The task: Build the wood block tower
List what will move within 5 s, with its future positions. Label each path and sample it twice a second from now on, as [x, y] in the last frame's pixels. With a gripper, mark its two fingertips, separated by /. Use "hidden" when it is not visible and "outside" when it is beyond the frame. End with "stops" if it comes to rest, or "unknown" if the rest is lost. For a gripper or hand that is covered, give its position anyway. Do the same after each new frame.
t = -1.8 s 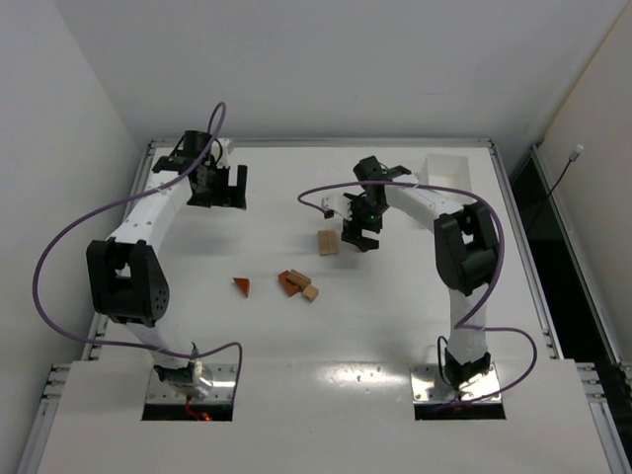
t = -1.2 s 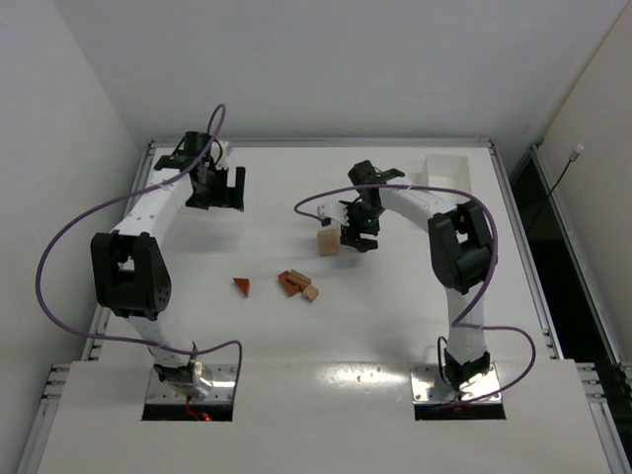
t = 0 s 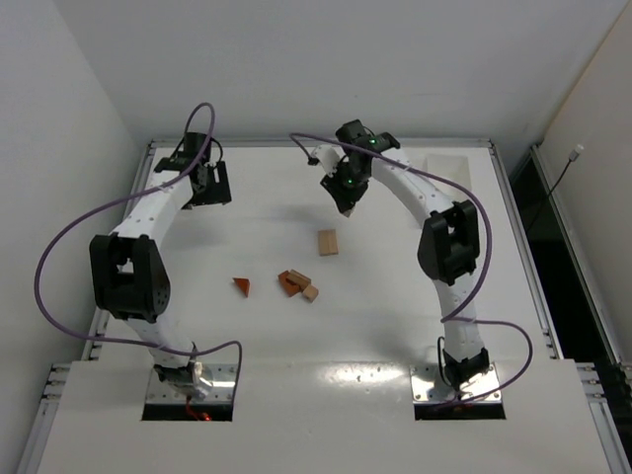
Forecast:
small light wood cube: [348, 210] [339, 213] [331, 217] [327, 224] [328, 226] [329, 227] [329, 229] stops
robot's left gripper: [196, 207]/[224, 203] [188, 215]/[222, 209] [186, 216]/[220, 210] [184, 216]/[218, 209] [183, 216]/[217, 209] [183, 217]/[216, 209] [182, 216]/[215, 209] [182, 216]/[216, 208] [182, 216]/[215, 208] [182, 216]/[216, 208] [191, 232]/[224, 226]
robot's right gripper: [342, 210]/[345, 205] [330, 219]/[336, 217] [326, 211]/[333, 212] [324, 221]/[331, 221] [324, 225]/[331, 226] [325, 226]/[331, 226] [325, 229]/[331, 229] [324, 229]/[331, 229] [324, 231]/[330, 231] [319, 231]/[336, 230] [319, 230]/[342, 227]

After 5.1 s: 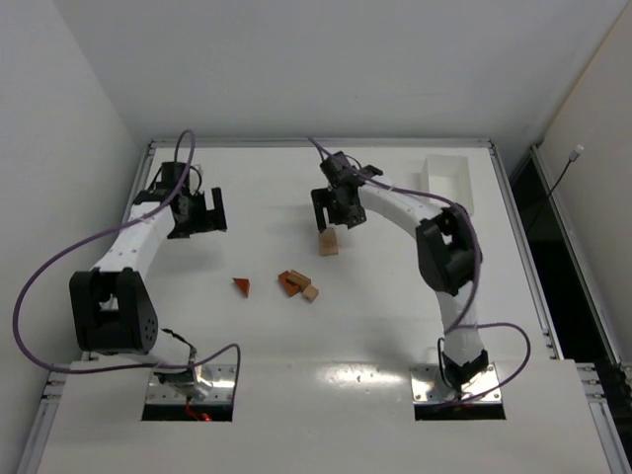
small light wood cube: [310, 292] [310, 292] [310, 292] [310, 292] hidden hidden hidden hidden hidden hidden [339, 212]
robot's left gripper: [193, 234]/[226, 229] [286, 257]/[299, 281] [288, 282]/[282, 304] [307, 270]/[297, 292] [322, 281]/[311, 300] [323, 290]/[312, 307] [328, 289]/[320, 301] [318, 295]/[310, 307] [313, 295]/[309, 301] [333, 256]/[333, 263] [341, 202]/[347, 205]
robot's right gripper: [322, 230]/[345, 226] [393, 214]/[417, 203] [434, 226]/[460, 215] [449, 238]/[477, 230] [451, 239]/[478, 231] [451, 240]/[479, 233] [453, 242]/[481, 235] [455, 244]/[483, 239] [455, 246]/[482, 241] [448, 246]/[474, 243] [437, 241]/[463, 239]

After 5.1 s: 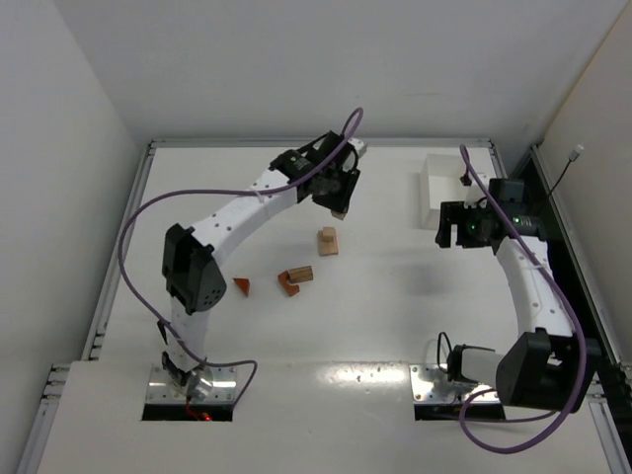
small light wood cube: [339, 212] [331, 235] [329, 247] [329, 253] [328, 253] [327, 249] [329, 247] stops
robot's left gripper: [340, 208]/[347, 210] [332, 234]/[339, 236] [327, 248]/[334, 249] [329, 250]/[336, 250] [327, 250]/[334, 249] [327, 245]/[334, 245] [328, 244]/[335, 244] [329, 244]/[336, 243] [329, 242]/[336, 242] stops

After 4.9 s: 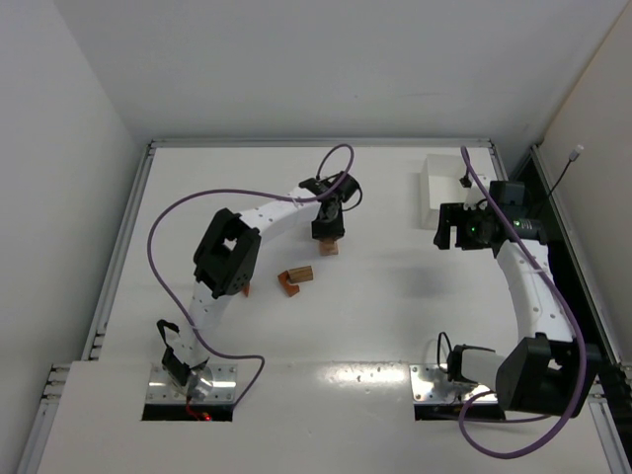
brown striped rectangular block: [300, 275] [300, 275] [300, 275] [300, 275] hidden hidden [298, 274] [318, 237] [334, 213] [328, 224] [329, 238]
robot's left gripper: [327, 240]/[334, 239] [312, 244]/[342, 242] [324, 215]/[357, 218] [213, 156]/[247, 146] [137, 217]/[166, 199] [137, 228]/[165, 209] [133, 232]/[162, 213] [148, 236]/[179, 219] [172, 237]/[204, 222] stops
robot's right gripper: [436, 240]/[461, 239] [435, 240]/[461, 239] [438, 245]/[465, 239] [352, 242]/[356, 218] [306, 274]/[303, 258] [298, 283]/[295, 269] [299, 275]/[299, 271] [309, 244]/[313, 238] [329, 210]/[337, 208] [324, 225]/[331, 225] [324, 239]/[332, 239]

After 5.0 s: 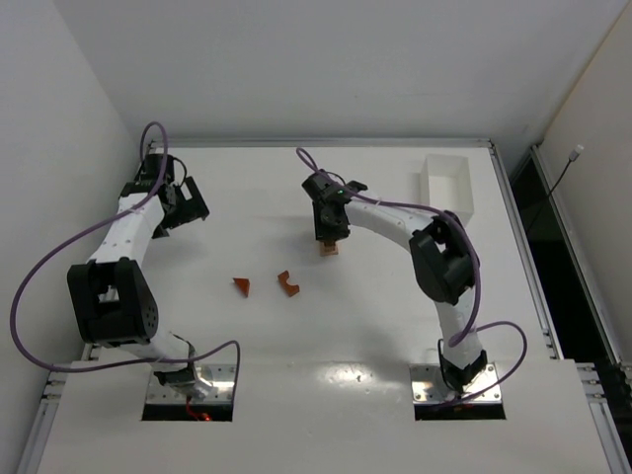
robot's left gripper: [172, 232]/[204, 218] [174, 232]/[205, 218] [176, 234]/[207, 220] [176, 234]/[208, 220] [177, 234]/[208, 220] [177, 234]/[208, 220] [178, 235]/[209, 221] [185, 236]/[216, 223] stops
robot's right gripper: [324, 239]/[331, 238] [322, 227]/[330, 226] [324, 224]/[331, 224] [326, 227]/[333, 226] [324, 229]/[331, 228] [323, 232]/[331, 232] [320, 232]/[334, 232] [320, 224]/[341, 221] [319, 228]/[340, 225] [320, 231]/[337, 228] [321, 233]/[337, 231]

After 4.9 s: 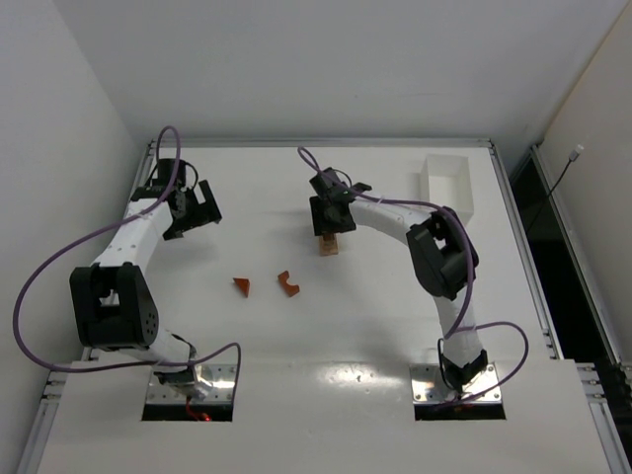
robot's left gripper: [187, 234]/[218, 221] [187, 234]/[218, 221] [186, 234]/[218, 221] [199, 239]/[231, 231] [284, 228]/[294, 229] [298, 233]/[312, 233] [303, 232]/[318, 233] [302, 229]/[320, 231] [301, 228]/[320, 230] [298, 228]/[320, 229] [279, 235]/[295, 237]
robot's right gripper: [321, 233]/[337, 231] [321, 233]/[337, 231] [316, 231]/[337, 229] [320, 222]/[346, 213] [386, 214]/[416, 206] [412, 217]/[443, 212] [413, 219]/[444, 214] [413, 221]/[444, 217] [413, 222]/[444, 218] [413, 223]/[443, 219] [412, 233]/[442, 228]

